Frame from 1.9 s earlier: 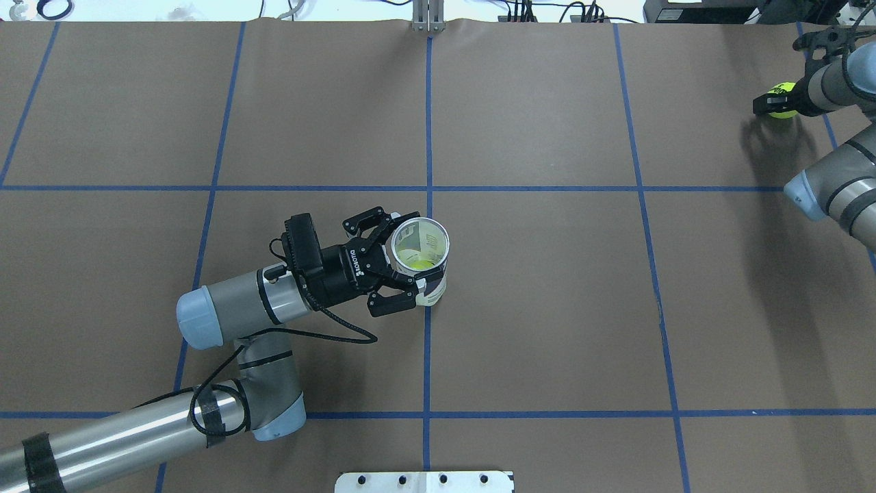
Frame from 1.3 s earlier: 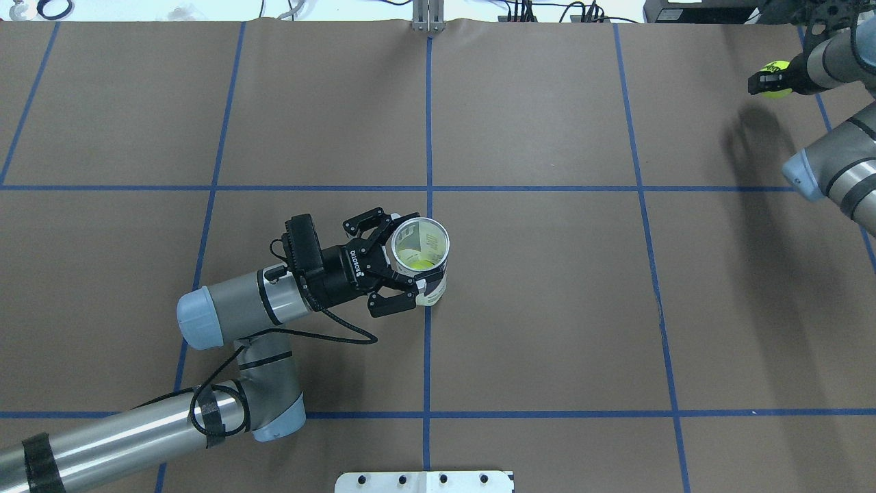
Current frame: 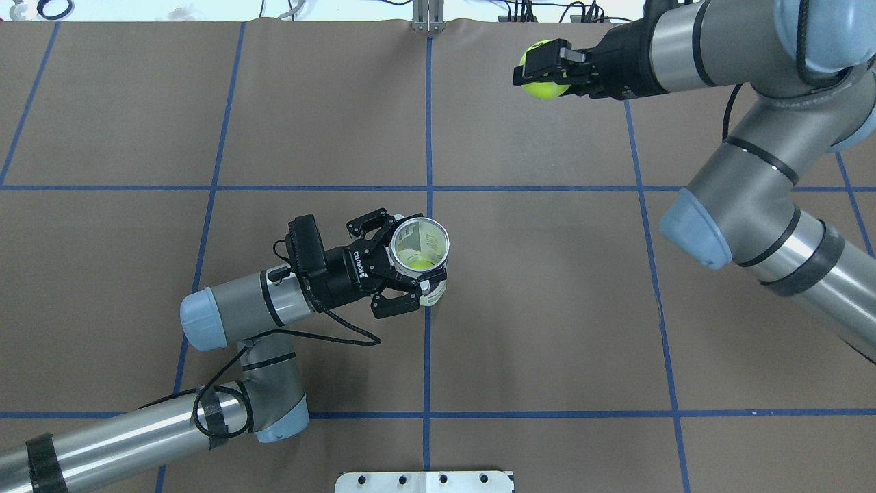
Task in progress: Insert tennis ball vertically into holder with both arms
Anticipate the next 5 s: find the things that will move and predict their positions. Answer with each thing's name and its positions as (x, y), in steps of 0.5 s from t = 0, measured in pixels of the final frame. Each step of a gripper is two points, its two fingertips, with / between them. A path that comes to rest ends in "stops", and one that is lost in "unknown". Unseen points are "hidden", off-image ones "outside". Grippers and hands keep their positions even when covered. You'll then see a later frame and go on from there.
yellow tennis ball: (545, 70) (481, 137) (426, 200) (420, 220) (426, 249) (422, 257) stops
robot's left gripper: (424, 220)/(445, 270) (424, 221)/(446, 272) (425, 222)/(446, 272) (425, 222)/(446, 272) (424, 222)/(445, 273) (425, 222)/(446, 272) (427, 220)/(448, 271) (433, 209)/(454, 263) (413, 155)/(439, 209) (358, 100)/(388, 148) (244, 60)/(278, 101)
robot's right gripper: (521, 74)/(554, 84) (439, 155)/(480, 166) (395, 205)/(439, 214) (389, 221)/(433, 229) (386, 220)/(449, 231) (391, 218)/(457, 230) (448, 157)/(513, 174) (530, 78)/(593, 94) (634, 30)/(692, 37) (767, 45)/(823, 39) outside

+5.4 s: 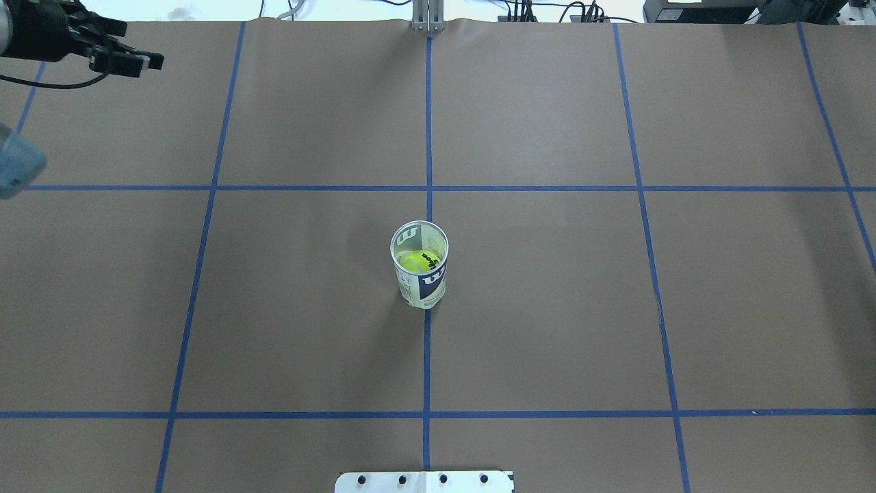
robot's left gripper: (124, 32)/(159, 64) outside/(11, 62) outside outside outside outside outside outside outside stops

